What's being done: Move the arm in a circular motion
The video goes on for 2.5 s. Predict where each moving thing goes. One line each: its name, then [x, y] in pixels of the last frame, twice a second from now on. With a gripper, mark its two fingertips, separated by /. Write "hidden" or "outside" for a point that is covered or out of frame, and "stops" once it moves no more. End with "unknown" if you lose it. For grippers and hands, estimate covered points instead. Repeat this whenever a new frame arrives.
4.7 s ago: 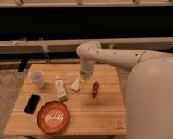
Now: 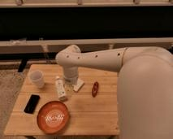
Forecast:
robot's right gripper: [68, 97]/[73, 84] [68, 97]/[73, 84] [69, 100]/[73, 87] [73, 104]/[77, 90] [83, 107]/[89, 92] [88, 103]/[95, 89]

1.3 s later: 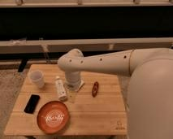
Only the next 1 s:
robot's right gripper: [71, 103]/[75, 89] [78, 106]/[83, 91] [87, 105]/[94, 91]

